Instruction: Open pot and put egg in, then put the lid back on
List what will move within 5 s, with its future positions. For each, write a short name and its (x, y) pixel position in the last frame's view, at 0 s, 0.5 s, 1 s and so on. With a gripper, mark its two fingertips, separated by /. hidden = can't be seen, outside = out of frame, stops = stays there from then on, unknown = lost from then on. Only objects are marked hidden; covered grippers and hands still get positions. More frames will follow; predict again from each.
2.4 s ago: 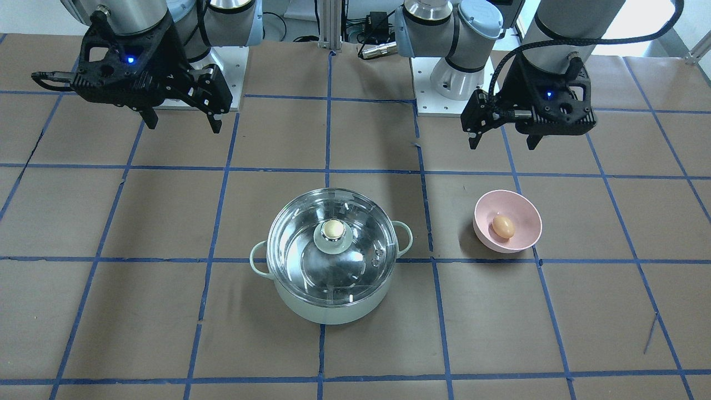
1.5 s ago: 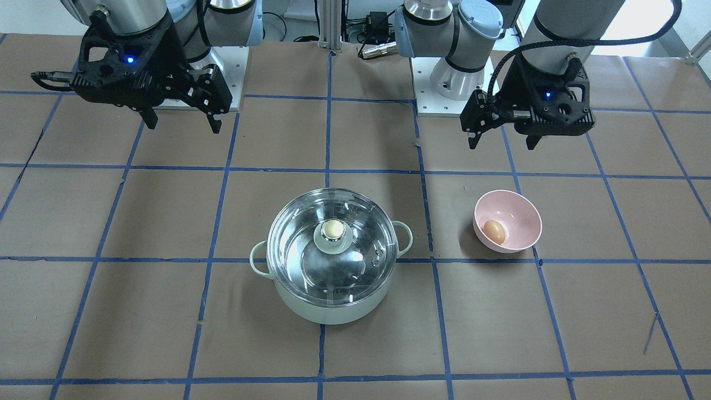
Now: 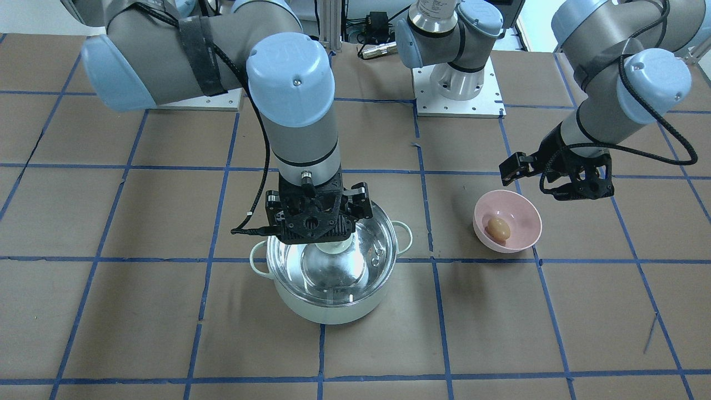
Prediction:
glass pot lid with knob: (332, 244) (332, 244) (332, 244) (332, 244) (332, 244) (331, 239) (315, 218) (252, 185) (198, 159) (173, 153) (163, 150)
robot's left gripper: (541, 184)/(501, 188) (529, 200)/(491, 205) (520, 216)/(485, 221) (518, 222)/(484, 227) (519, 226)/(484, 231) (520, 229)/(484, 234) (521, 234)/(486, 237) (520, 237)/(485, 240) (519, 239)/(484, 242) stops
robot's right gripper: (346, 236)/(289, 242) (349, 244)/(298, 247) (352, 248)/(301, 251) (353, 252)/(302, 254) (346, 253)/(309, 254) (341, 252)/(313, 253) (333, 199)/(302, 201) (289, 154)/(257, 153) (170, 153)/(134, 151) (151, 146)/(117, 146) (157, 141)/(123, 141)

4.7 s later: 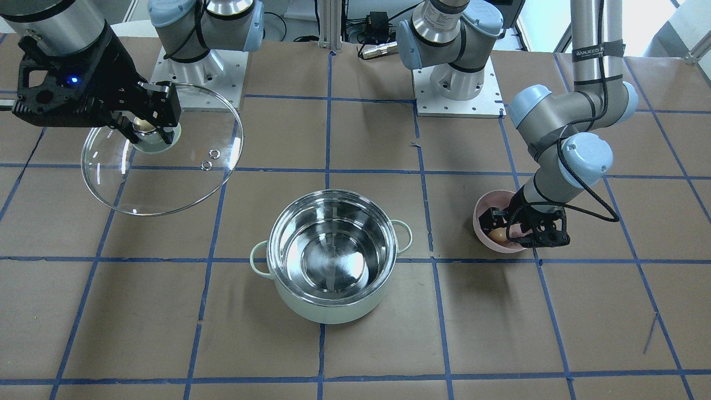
brown egg: (499, 236) (501, 236) (502, 237) (504, 238) (505, 238) (509, 238) (515, 239) (519, 240) (481, 239) (444, 239) (406, 244)
robot's left gripper: (515, 239)/(481, 242) (513, 239)/(479, 242) (509, 238)/(477, 241) (505, 241)/(483, 243) (504, 242)/(486, 243) (505, 242)/(487, 244) (509, 243)/(491, 245) (523, 243)/(504, 245) (517, 238)/(495, 240) (447, 243)/(424, 246) (384, 253)/(360, 254)

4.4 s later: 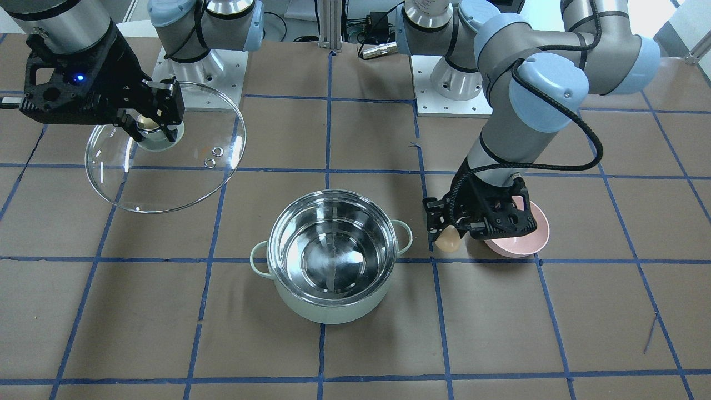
glass pot lid with knob: (166, 148) (166, 148) (166, 148) (165, 149) (164, 151) (162, 153) (208, 173) (272, 199) (322, 223) (327, 236) (329, 240)
brown egg: (448, 239) (410, 244) (372, 249) (364, 252) (366, 255) stops
robot's left gripper: (455, 242)/(432, 245) (387, 252)/(363, 253) (372, 255)/(349, 256) (381, 252)/(341, 252) (421, 233)/(375, 235) (491, 188)/(444, 191) (517, 155)/(466, 159) (521, 147)/(470, 151) stops
robot's right gripper: (157, 141)/(124, 142) (158, 141)/(124, 142) (158, 141)/(124, 141) (157, 141)/(123, 141) (157, 141)/(123, 141) (156, 143)/(122, 143) (196, 170)/(159, 171) (295, 202)/(263, 203) (332, 226)/(303, 227) (337, 243)/(309, 244) (341, 247)/(314, 247)

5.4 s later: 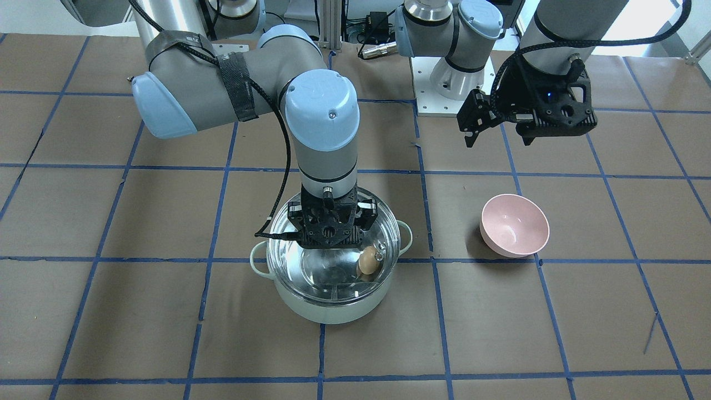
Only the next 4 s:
robot's right gripper: (344, 248)/(316, 249) (339, 252)/(311, 253) (340, 253)/(313, 254) (341, 254)/(314, 255) (340, 254)/(312, 255) (348, 224)/(294, 228) (296, 162)/(236, 162) (207, 149)/(141, 150) (187, 150)/(119, 150)

